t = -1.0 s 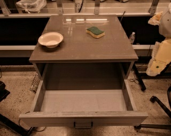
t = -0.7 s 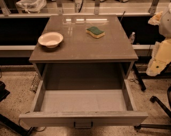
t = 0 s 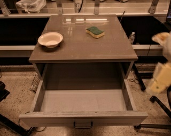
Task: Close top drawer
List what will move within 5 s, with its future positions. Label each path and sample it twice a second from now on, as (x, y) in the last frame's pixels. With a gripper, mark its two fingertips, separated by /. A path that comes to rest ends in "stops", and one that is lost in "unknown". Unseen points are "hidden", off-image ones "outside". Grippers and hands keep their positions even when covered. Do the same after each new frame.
grey top drawer with black handle: (83, 95) (83, 95) (83, 95) (83, 95) (83, 95) (83, 95) (83, 95) (83, 93) (83, 89) (83, 83) (83, 78)
robot gripper with yellow fingers: (153, 39)/(149, 92) (156, 76)/(148, 113) (151, 107)/(146, 123) (147, 119)/(146, 122) (145, 120)/(145, 123) (140, 123)/(139, 125) (133, 124)/(133, 127) (125, 119)/(125, 122) (118, 110)/(117, 113) (112, 101)/(112, 103) (109, 93)/(109, 95)

